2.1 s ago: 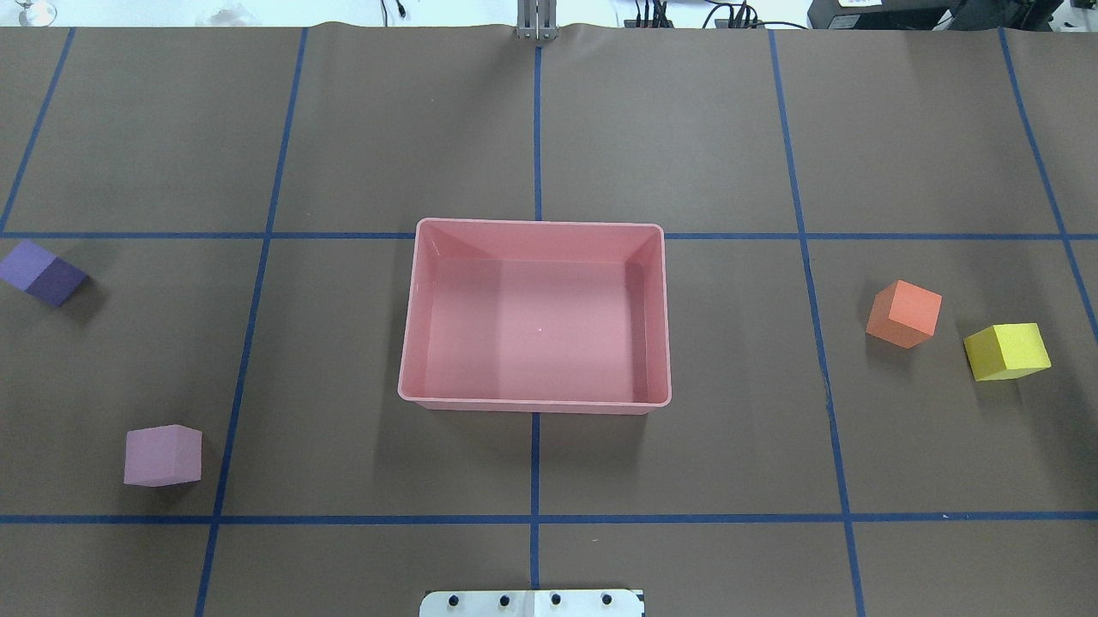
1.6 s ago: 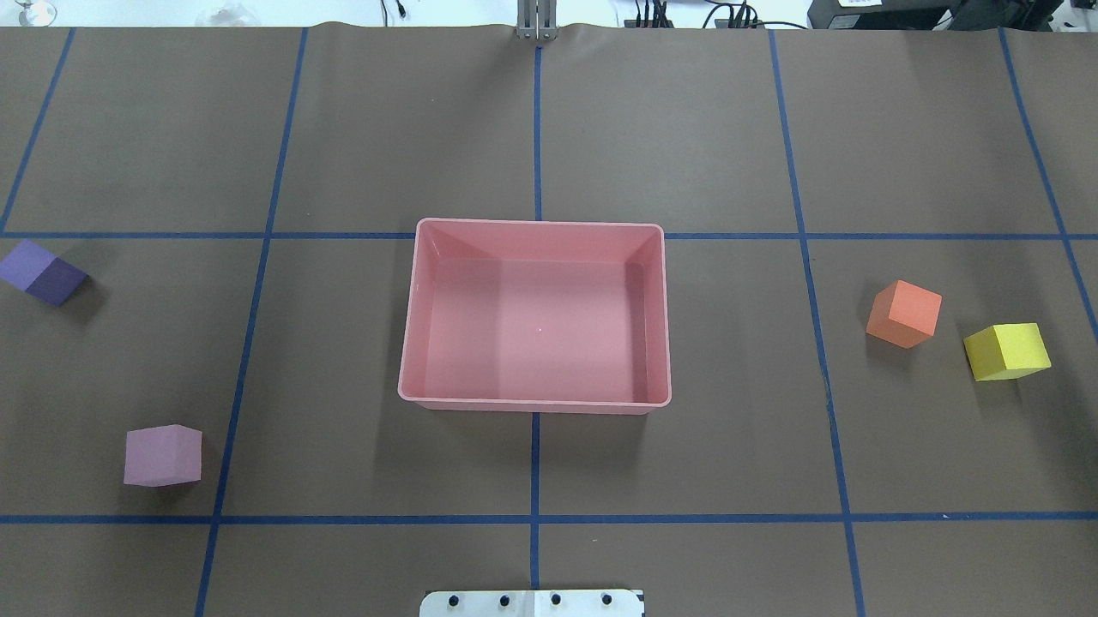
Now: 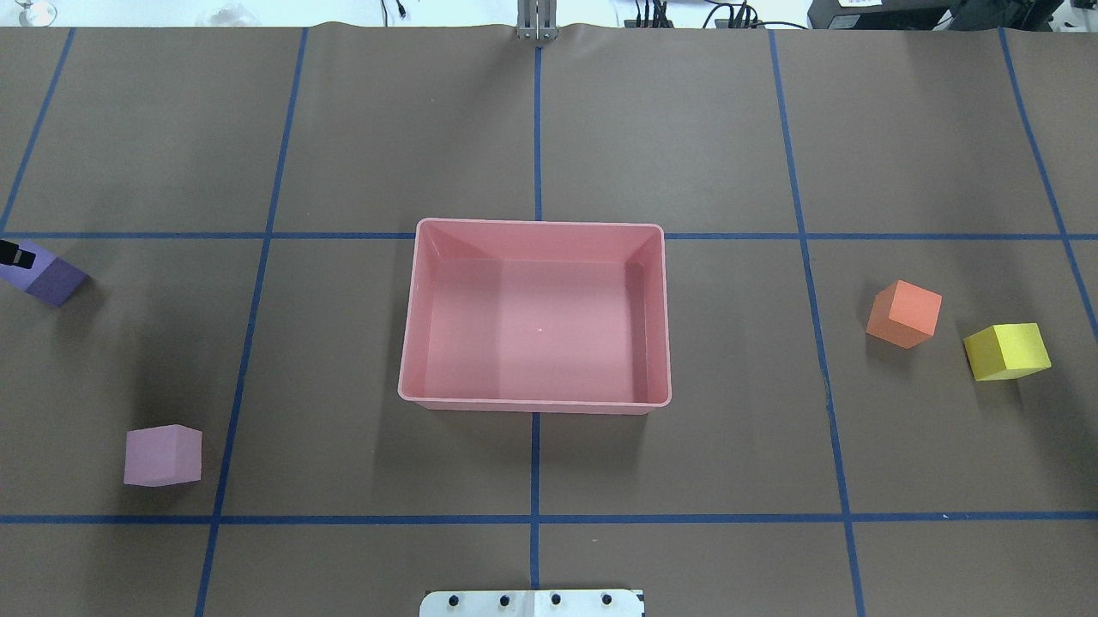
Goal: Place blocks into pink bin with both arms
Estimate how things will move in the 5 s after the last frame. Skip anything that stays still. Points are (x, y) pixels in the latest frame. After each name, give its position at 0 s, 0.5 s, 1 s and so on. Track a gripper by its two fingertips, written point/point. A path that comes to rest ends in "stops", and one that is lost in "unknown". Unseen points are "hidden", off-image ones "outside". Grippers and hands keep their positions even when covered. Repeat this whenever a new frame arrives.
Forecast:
purple block: (41, 274) (41, 274) (44, 274) (50, 274) (46, 247) (148, 251) (290, 270) (431, 288) (500, 301) (521, 312) (525, 314)
robot's left gripper: outside/(33, 262) outside/(47, 266) (4, 260)/(58, 275) (17, 274)/(67, 289) (26, 257)/(58, 263) (86, 205)/(121, 195) (300, 222)/(337, 200) (451, 282)/(493, 262) (489, 316)/(531, 299) (505, 319)/(547, 302) (506, 320)/(548, 303)
robot's right gripper: outside outside outside outside outside outside (1082, 191)/outside (997, 217)/(1042, 192) (921, 257)/(956, 222) (889, 283)/(921, 244) (887, 298)/(919, 259)

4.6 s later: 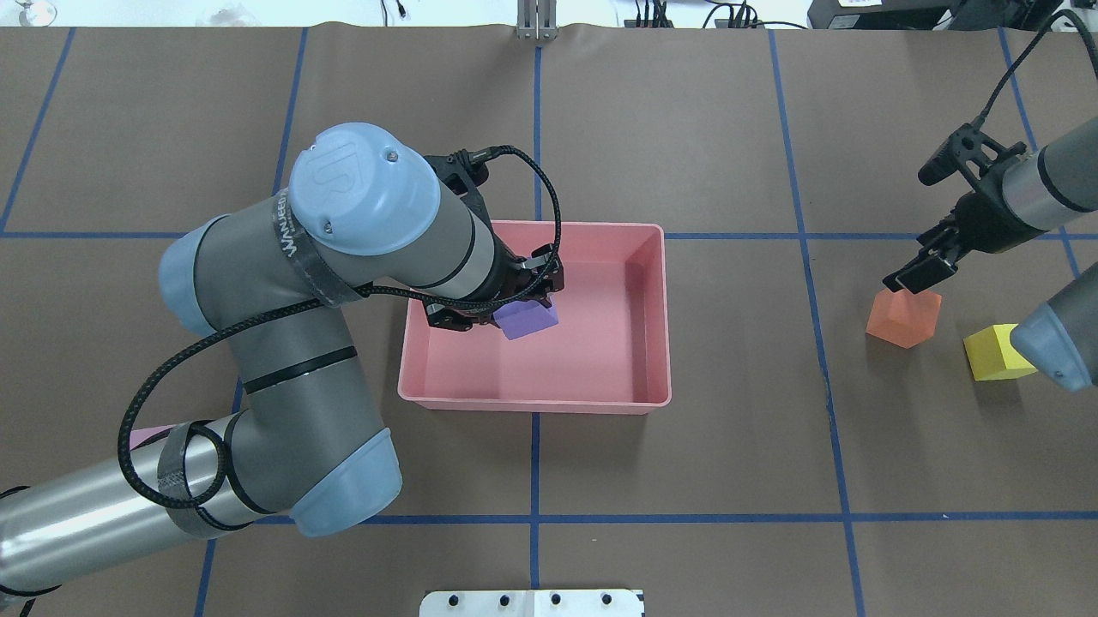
purple block: (523, 314) (525, 314) (525, 315) (527, 315) (527, 318) (544, 324) (607, 338) (602, 331) stops
orange block: (904, 314) (904, 314) (904, 314) (910, 311) (910, 313) (905, 316) (907, 300) (905, 260) (830, 220) (691, 239) (590, 290)
robot's left gripper: (505, 319)/(547, 302) (506, 320)/(548, 303) (506, 322)/(548, 305) (507, 322)/(548, 305) (508, 324)/(549, 308) (505, 327)/(557, 306) (494, 320)/(565, 293) (429, 280)/(502, 265) (304, 274)/(374, 274) (168, 303)/(243, 308) (103, 329)/(183, 329)
robot's right gripper: (888, 285)/(919, 245) (888, 299)/(919, 260) (887, 312)/(918, 274) (885, 325)/(917, 288) (887, 329)/(918, 292) (894, 331)/(916, 304) (899, 313)/(919, 289) (900, 263)/(923, 248) (814, 217)/(847, 218) (666, 230)/(707, 236) (564, 282)/(612, 285)

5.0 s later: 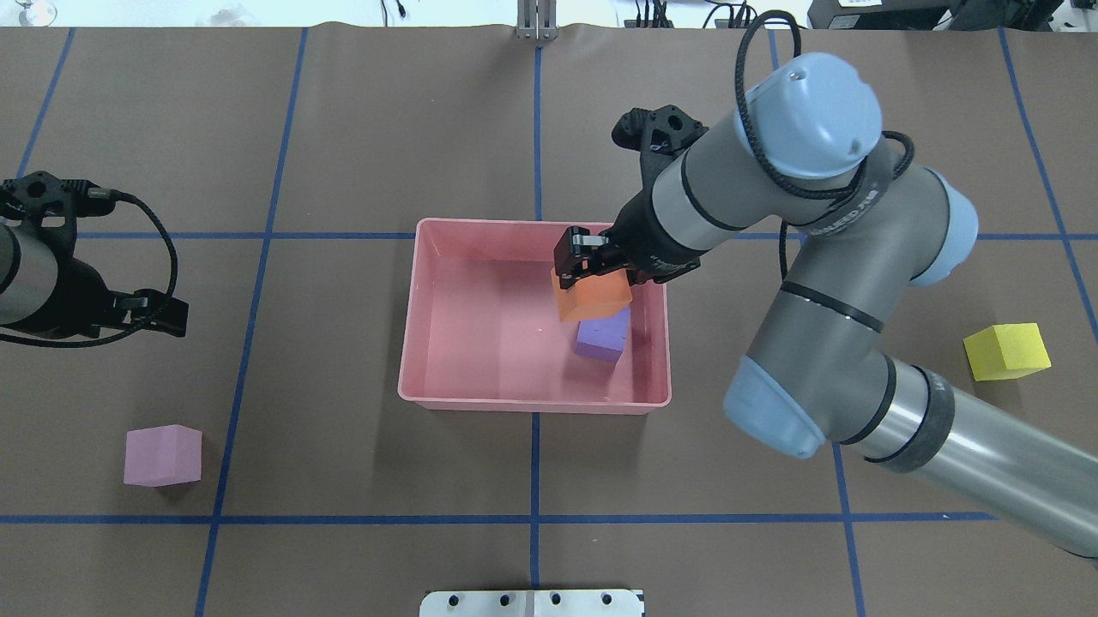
orange block: (592, 290) (559, 302) (540, 315) (535, 320) (531, 322) (520, 328) (502, 336) stops
pink block: (163, 456) (163, 456) (163, 456) (163, 456) (163, 456) (165, 455) (168, 454) (175, 437) (171, 378) (271, 304) (382, 270)
robot's left gripper: (105, 329)/(184, 329) (104, 347)/(185, 341) (102, 394)/(180, 387) (109, 427)/(185, 422) (118, 445)/(193, 443) (125, 453)/(199, 451) (146, 453)/(192, 452) (152, 440)/(198, 438) (146, 381)/(190, 372) (250, 304)/(289, 288) (366, 270)/(404, 248)
robot's right gripper: (567, 280)/(614, 283) (525, 296)/(573, 298) (510, 306)/(557, 306) (508, 312)/(553, 311) (504, 314)/(550, 313) (501, 317)/(546, 316) (492, 314)/(541, 313) (469, 302)/(538, 305) (501, 264)/(571, 271) (599, 228)/(670, 237) (726, 199)/(794, 198)

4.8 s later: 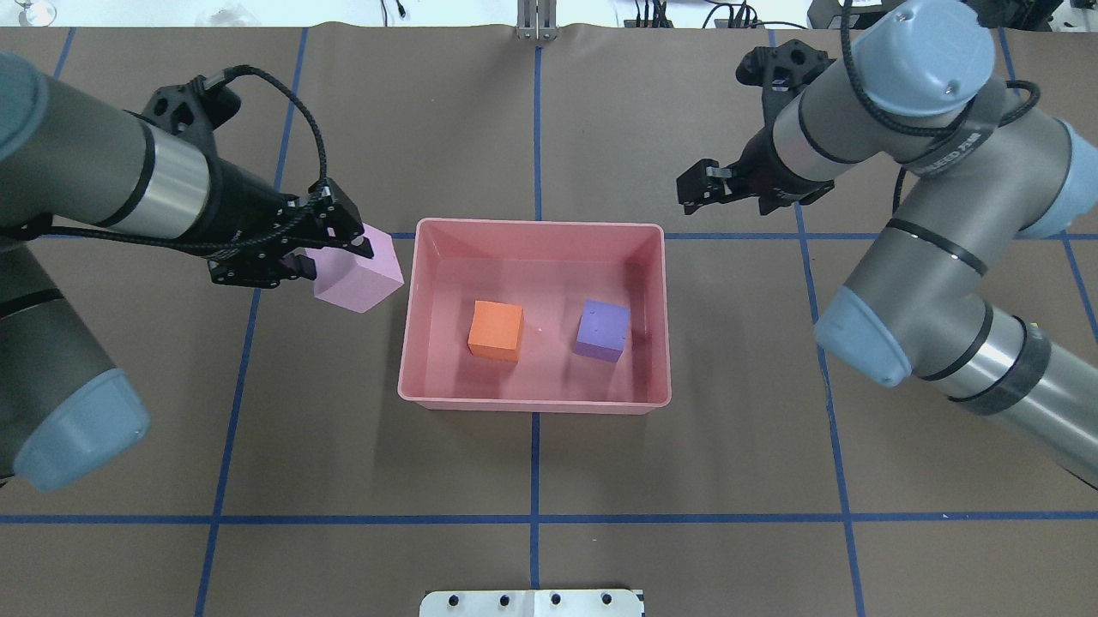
pink block: (357, 269) (434, 273) (494, 278) (504, 283) (506, 287) (508, 290) (508, 290) (508, 290) (508, 290) (508, 290) (524, 284)
robot's left gripper: (332, 274)/(370, 252) (426, 270)/(463, 248) (473, 279)/(510, 260) (480, 282)/(517, 263) (482, 287)/(518, 269) stops
robot's right gripper: (685, 207)/(754, 208) (808, 187)/(876, 191) (913, 199)/(981, 204) (971, 242)/(1040, 241) (995, 276)/(1064, 275) (985, 309)/(1053, 306) (994, 328)/(1061, 322) (989, 342)/(1055, 335) (984, 354)/(1049, 347) (979, 362)/(1040, 354) (981, 359)/(1022, 352)

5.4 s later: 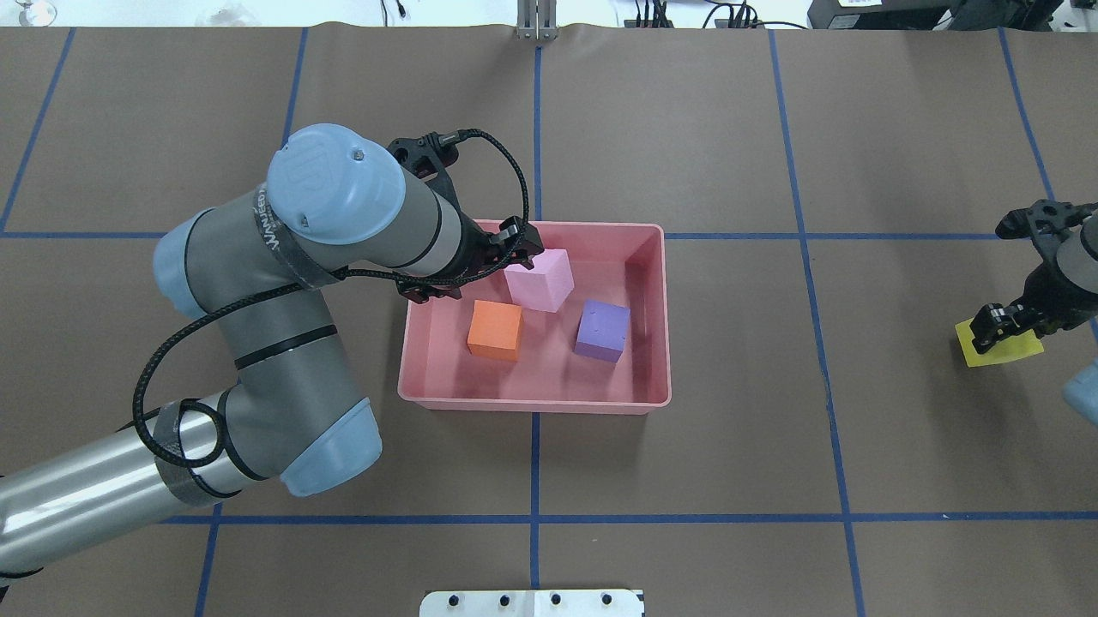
pink block: (539, 279) (558, 300) stops
yellow block: (999, 338) (1005, 270) (956, 161) (796, 164) (641, 243) (588, 295) (570, 329) (552, 357) (544, 368) stops
robot's left gripper: (463, 290)/(530, 264) (435, 267)/(503, 246) (300, 239)/(369, 227) (113, 188)/(188, 190) outside/(47, 151) outside/(9, 146) outside outside outside outside outside
robot's right gripper: (979, 348)/(1020, 341) (991, 284)/(1030, 283) (932, 167)/(974, 171) (774, 159)/(822, 164) (619, 244)/(666, 248) (562, 303)/(609, 304) (543, 323)/(595, 323) (535, 311)/(610, 312) (650, 223)/(723, 226) (861, 178)/(930, 168) (1056, 186)/outside

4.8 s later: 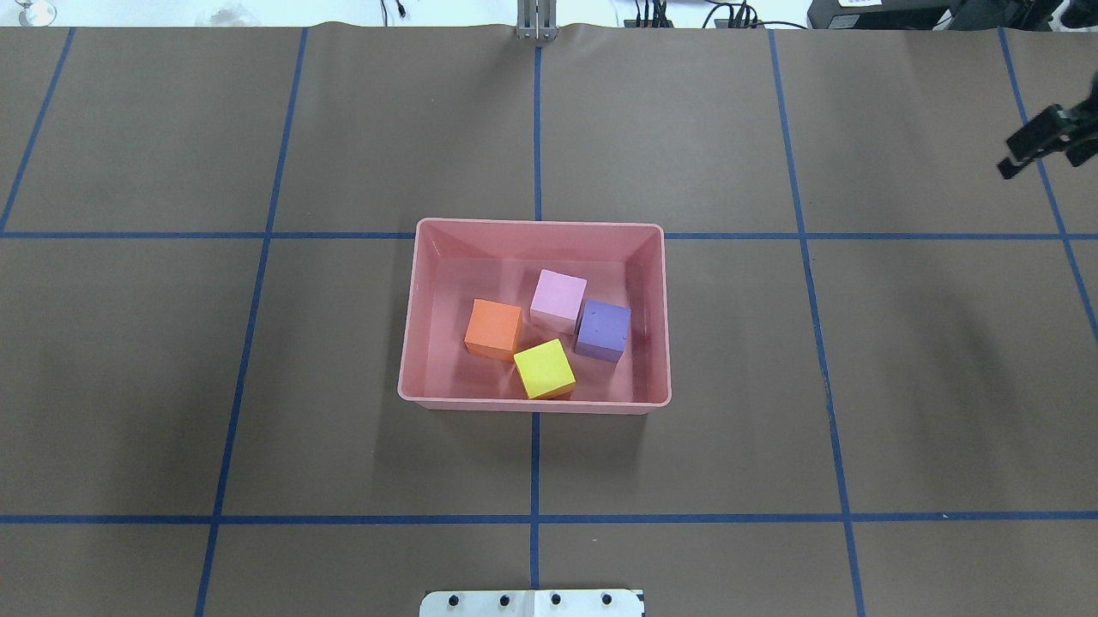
robot's right gripper: (998, 175)/(1062, 163) outside outside outside outside outside outside outside outside stops

